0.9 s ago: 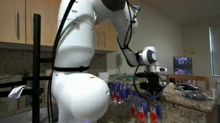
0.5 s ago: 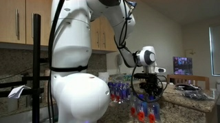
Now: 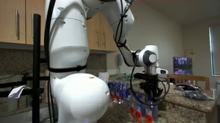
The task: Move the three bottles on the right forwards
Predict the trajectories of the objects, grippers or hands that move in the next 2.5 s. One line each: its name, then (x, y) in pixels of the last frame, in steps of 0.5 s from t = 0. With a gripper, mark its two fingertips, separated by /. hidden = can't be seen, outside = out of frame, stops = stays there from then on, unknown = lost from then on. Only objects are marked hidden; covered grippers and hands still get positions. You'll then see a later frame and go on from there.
gripper: (154, 102)/(150, 100) (155, 103)/(151, 101) (154, 104)/(146, 101) (156, 104)/(144, 99) (156, 89)/(144, 86) (154, 78)/(142, 78)

